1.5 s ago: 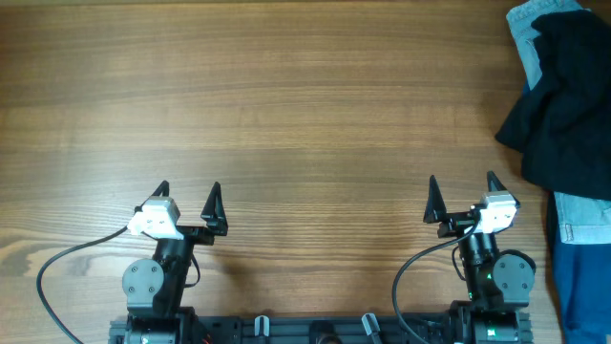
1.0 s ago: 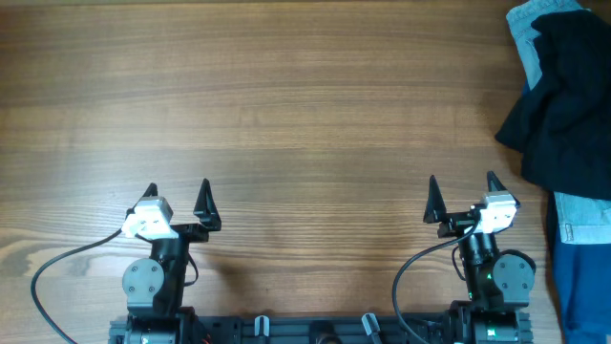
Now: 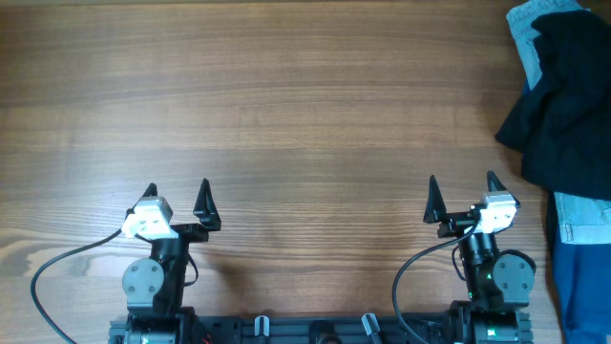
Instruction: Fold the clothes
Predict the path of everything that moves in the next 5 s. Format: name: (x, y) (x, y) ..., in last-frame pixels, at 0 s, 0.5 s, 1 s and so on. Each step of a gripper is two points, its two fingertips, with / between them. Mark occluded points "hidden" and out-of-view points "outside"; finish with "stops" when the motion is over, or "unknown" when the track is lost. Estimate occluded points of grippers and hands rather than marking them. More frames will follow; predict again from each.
robot's left gripper: (155, 184)/(204, 180) (155, 184)/(204, 180) (155, 184)/(204, 180) (155, 184)/(204, 180) (153, 184)/(202, 179) (155, 180)/(204, 178) (151, 170)/(202, 168) (151, 123)/(204, 116) (196, 139)/(239, 132) (202, 113)/(243, 108) (204, 108)/(247, 102)
robot's right gripper: (434, 176)/(487, 171) (434, 176)/(487, 171) (434, 176)/(487, 171) (434, 176)/(487, 171) (434, 176)/(487, 172) (441, 170)/(495, 166) (449, 165)/(508, 159) (452, 100)/(513, 90) (426, 86)/(475, 81) (479, 65)/(533, 66) (577, 96)/outside

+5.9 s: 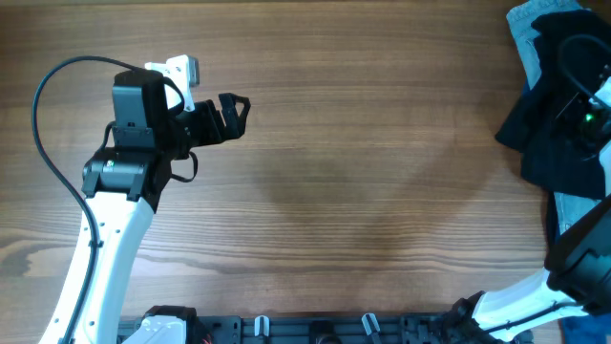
black shorts: (571, 107) (492, 94) (380, 113) (340, 140) (329, 149) (334, 152) (344, 160) (344, 160) (344, 160) (344, 160) (339, 164)
robot's left gripper: (204, 109)/(247, 102) (177, 97)/(222, 88) (158, 102)/(202, 89) (133, 107)/(176, 88) (235, 112)/(266, 102) (275, 187)/(298, 181) (237, 167)/(266, 150) (203, 177)/(225, 154) (222, 177)/(244, 159) (233, 170)/(247, 159) (229, 168)/(229, 168)
robot's right gripper: (566, 102)/(566, 103) (418, 40)/(418, 40) (260, 106)/(261, 106) (282, 91)/(317, 77) (383, 50)/(428, 42) (386, 50)/(431, 43) (393, 44)/(438, 37) (390, 52)/(434, 46) (388, 65)/(431, 61) (381, 67)/(423, 61) (374, 33)/(415, 25)

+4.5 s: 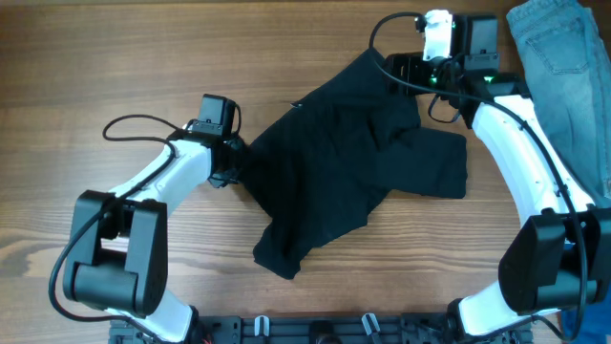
black shorts: (344, 160) (339, 164) (339, 164) (333, 162) (326, 150) (297, 91) (304, 168) (307, 163) (306, 148) stops
robot's left gripper: (233, 170)/(247, 159) (229, 168)/(229, 168) (229, 168)/(229, 168) (228, 169)/(228, 169) (197, 135)/(197, 135) (129, 20)/(129, 20) (95, 112)/(95, 112) (169, 33)/(169, 33) (229, 27)/(233, 25) (185, 42)/(224, 26) (173, 95)/(216, 75)
robot's right gripper: (381, 67)/(423, 61) (374, 33)/(415, 25) (349, 54)/(380, 48) (353, 65)/(368, 64) (373, 32)/(373, 31) (447, 2)/(447, 2) (508, 90)/(509, 90) (417, 30)/(417, 30) (380, 27)/(380, 27) (382, 22)/(425, 23) (392, 140)/(433, 150)

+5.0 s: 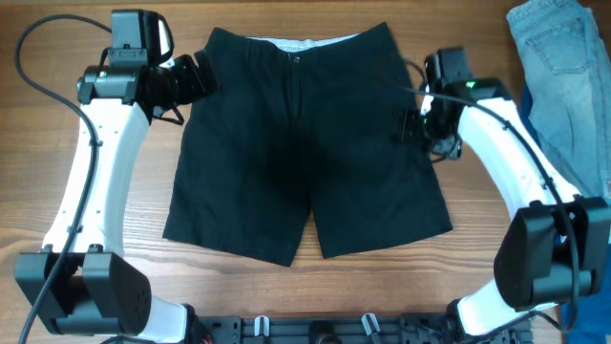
black shorts: (306, 148) (306, 148) (306, 148) (306, 148) (306, 148) (296, 151) (268, 157) (252, 161) (252, 161) (252, 161) (275, 150)
robot's left gripper: (173, 95)/(216, 75) (172, 97)/(216, 77) (172, 91)/(215, 71) (182, 41)/(225, 41) (193, 67)/(232, 67) (205, 95)/(222, 95) (173, 121)/(174, 120) (103, 168)/(131, 135) (114, 89)/(158, 64) (165, 84)/(215, 75) (161, 83)/(212, 76)
robot's right gripper: (392, 140)/(433, 150) (416, 161)/(427, 165) (452, 148)/(452, 148) (412, 120)/(440, 129) (415, 113)/(446, 118) (415, 112)/(445, 117) (413, 115)/(441, 121) (385, 126)/(414, 127) (376, 170)/(402, 168) (384, 173)/(405, 171) (412, 119)/(413, 119)

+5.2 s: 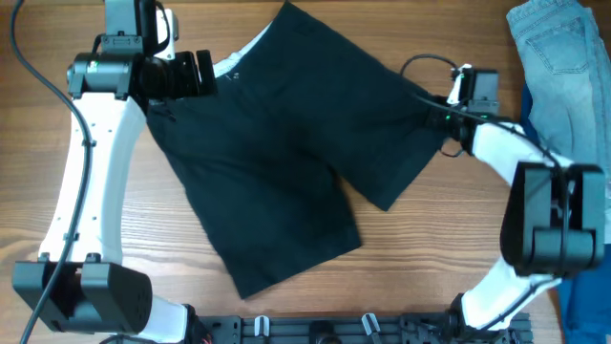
black shorts: (290, 143) (307, 139) (330, 134) (330, 134) (330, 134) (321, 136) (273, 151) (273, 151) (295, 140) (318, 130) (321, 130)
robot's left gripper: (162, 82)/(212, 75) (176, 80)/(222, 75) (166, 76)/(212, 76) (183, 111)/(217, 106) (183, 117)/(209, 111) (184, 131)/(184, 131) (117, 183)/(135, 169) (104, 124)/(134, 104) (124, 110)/(159, 94) (125, 102)/(161, 85) (126, 113)/(158, 98)
robot's right gripper: (439, 109)/(439, 109) (447, 60)/(447, 60) (444, 73)/(479, 88) (397, 80)/(433, 90) (390, 83)/(425, 92) (395, 86)/(421, 92) (375, 99)/(402, 106) (362, 129)/(377, 133) (359, 123)/(386, 130) (399, 67)/(429, 77) (416, 46)/(458, 64)

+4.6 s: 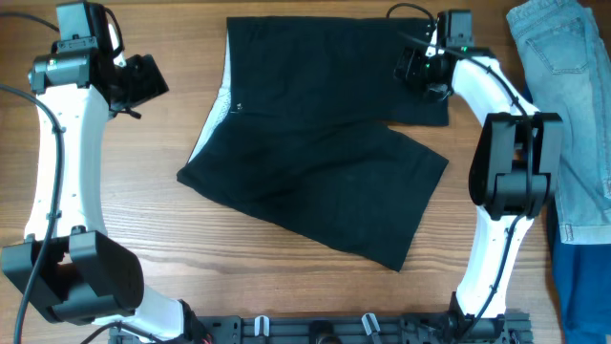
black shorts: (321, 130) (321, 130) (321, 130) (321, 130) (321, 130) (322, 130) (324, 131) (303, 133) (288, 125) (283, 111) (283, 106)
robot's left gripper: (125, 99)/(161, 82) (123, 125)/(156, 109) (132, 177)/(152, 151) (186, 184)/(198, 160) (198, 171)/(199, 171) (198, 171)/(199, 171) (200, 176)/(200, 176) (172, 192)/(172, 192) (156, 173)/(156, 173) (149, 100)/(149, 100) (136, 93)/(157, 60)
robot's right gripper: (398, 68)/(434, 79) (421, 54)/(463, 74) (383, 168)/(420, 189) (387, 206)/(420, 226) (379, 238)/(396, 248) (367, 244)/(408, 268) (384, 257)/(385, 258) (411, 200)/(411, 200) (402, 114)/(403, 114) (371, 74)/(372, 74) (361, 54)/(399, 63)

